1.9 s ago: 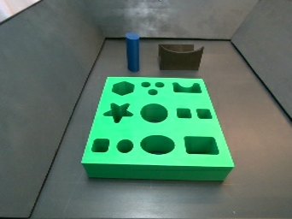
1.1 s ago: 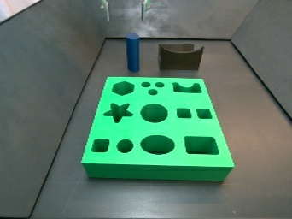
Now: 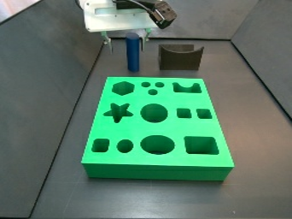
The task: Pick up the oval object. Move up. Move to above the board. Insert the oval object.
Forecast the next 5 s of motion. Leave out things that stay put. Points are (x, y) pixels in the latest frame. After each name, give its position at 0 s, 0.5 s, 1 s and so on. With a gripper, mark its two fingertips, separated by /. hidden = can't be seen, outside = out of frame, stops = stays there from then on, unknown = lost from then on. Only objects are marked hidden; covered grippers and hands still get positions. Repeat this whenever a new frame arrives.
blue oval peg: (133, 52) (128, 54) (129, 53) (130, 44) (130, 28) (131, 12) hidden hidden hidden hidden hidden
gripper: (142, 51)/(115, 54) (135, 52)/(122, 53) (136, 52)/(123, 53) (137, 44)/(124, 45) (138, 27)/(124, 29) (140, 3)/(126, 5) outside outside outside outside outside

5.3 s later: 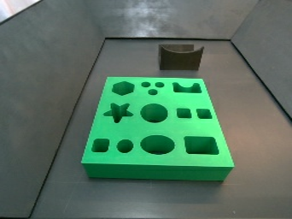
blue oval peg: hidden (164, 0) (164, 12) (159, 40) (154, 68) (152, 94) (160, 108) (160, 115) (158, 119) (161, 122) (163, 132)
gripper: outside outside (185, 4)/outside (178, 42)/(154, 33) (169, 79)/(153, 65) (160, 108)/(154, 90) (168, 123)/(168, 105) (164, 124)/(164, 107) (163, 132)/(163, 115) (166, 133)/(166, 116) (162, 149)/(163, 132)

